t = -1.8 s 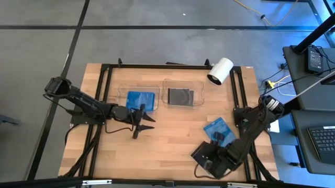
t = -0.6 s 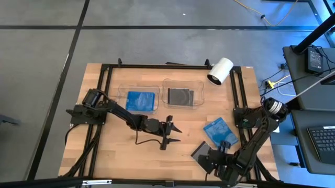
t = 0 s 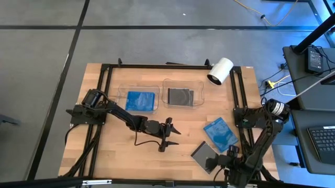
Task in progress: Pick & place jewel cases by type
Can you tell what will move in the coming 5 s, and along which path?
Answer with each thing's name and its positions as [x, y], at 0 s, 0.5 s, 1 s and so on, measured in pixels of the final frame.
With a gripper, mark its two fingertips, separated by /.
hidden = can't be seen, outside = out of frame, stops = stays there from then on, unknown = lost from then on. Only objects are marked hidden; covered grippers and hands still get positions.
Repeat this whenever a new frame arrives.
black CD jewel case: [206, 157] [204, 156] [202, 155] [196, 151] [188, 145] [182, 140] stops
robot's left gripper: [181, 135]/[179, 144] [180, 137]/[178, 146] [176, 139]/[174, 147] [174, 140]/[172, 149] [172, 136]/[169, 144] [172, 133]/[168, 140] [172, 135]/[167, 141] [170, 136]/[166, 142] [163, 138]/[161, 147] [167, 143]/[166, 151] [169, 142]/[168, 149]
robot's right gripper: [224, 169]/[225, 158] [221, 165]/[222, 155] [216, 163]/[218, 153] [205, 158]/[207, 148] [200, 152]/[201, 142] [195, 145]/[196, 135] [192, 143]/[193, 134] stops

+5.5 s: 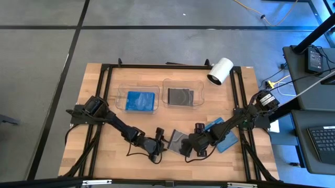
black CD jewel case: [181, 143] [181, 141] [181, 140] [182, 139] [181, 139] [180, 138] [179, 135] [178, 132] [179, 126] [183, 112] [184, 100]
robot's left gripper: [171, 141]/[169, 148] [172, 134]/[171, 141] [172, 133]/[171, 139] [174, 133]/[173, 139] [174, 137]/[172, 141] [172, 138]/[172, 140] [171, 138]/[171, 140] [171, 136]/[171, 137] [171, 133]/[171, 134] [174, 117]/[174, 118] [178, 102]/[177, 103]
robot's right gripper: [192, 145]/[192, 136] [192, 146]/[192, 136] [192, 146]/[192, 136] [192, 146]/[192, 136] [193, 146]/[192, 136] [193, 146]/[192, 136] [194, 146]/[194, 137] [200, 138]/[203, 128] stops

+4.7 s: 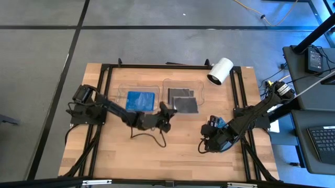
black CD jewel case: [185, 105] [183, 97] stops
blue Blu-ray case: [221, 135] [221, 135] [221, 135] [221, 135] [221, 135] [220, 135] [217, 136] [209, 137] [192, 139] [183, 140] [181, 141]
robot's left gripper: [177, 111]/[177, 112] [177, 99]/[177, 101] [177, 98]/[176, 99] [177, 98]/[177, 101] [176, 94]/[175, 99] [177, 109]/[176, 114] [175, 133]/[173, 138] [173, 135]/[170, 140] [170, 138]/[168, 144] [167, 140]/[165, 145] [168, 136]/[165, 140]
robot's right gripper: [201, 138]/[203, 129] [200, 138]/[203, 128] [200, 138]/[203, 128] [200, 138]/[203, 128] [201, 140]/[204, 131] [207, 135]/[213, 128] [212, 140]/[218, 134] [201, 144]/[204, 137] [185, 147]/[187, 139] [176, 151]/[175, 141] [185, 141]/[186, 132]

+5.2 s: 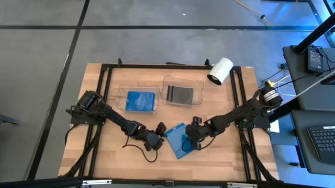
blue Blu-ray case: [181, 140] [181, 141] [181, 141] [181, 142] [181, 144] [180, 143] [178, 142] [170, 127] [155, 106] [140, 101] [140, 101]
robot's left gripper: [167, 137]/[165, 140] [169, 138]/[167, 141] [169, 139]/[166, 141] [167, 140]/[164, 143] [170, 140]/[167, 143] [172, 138]/[170, 140] [170, 138]/[170, 139] [165, 129]/[165, 130] [141, 105]/[141, 106] [131, 101]/[131, 102] [133, 100]/[133, 102]

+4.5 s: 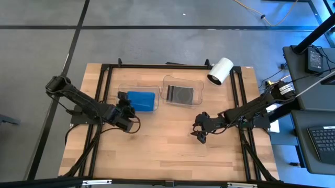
robot's left gripper: [131, 101]/[131, 102] [133, 100]/[133, 102] [133, 99]/[133, 103] [135, 99]/[135, 105] [139, 103]/[138, 110] [144, 108]/[145, 116] [133, 99]/[134, 106] [130, 85]/[133, 91] [129, 87]/[132, 92] [127, 87]/[130, 92] [131, 91]/[133, 97]
robot's right gripper: [190, 134]/[192, 126] [190, 134]/[192, 126] [190, 134]/[192, 126] [191, 134]/[193, 126] [192, 137]/[193, 128] [192, 138]/[190, 129] [204, 124]/[200, 116] [204, 107]/[203, 99] [207, 106]/[206, 97] [211, 104]/[210, 95] [212, 104]/[212, 95]

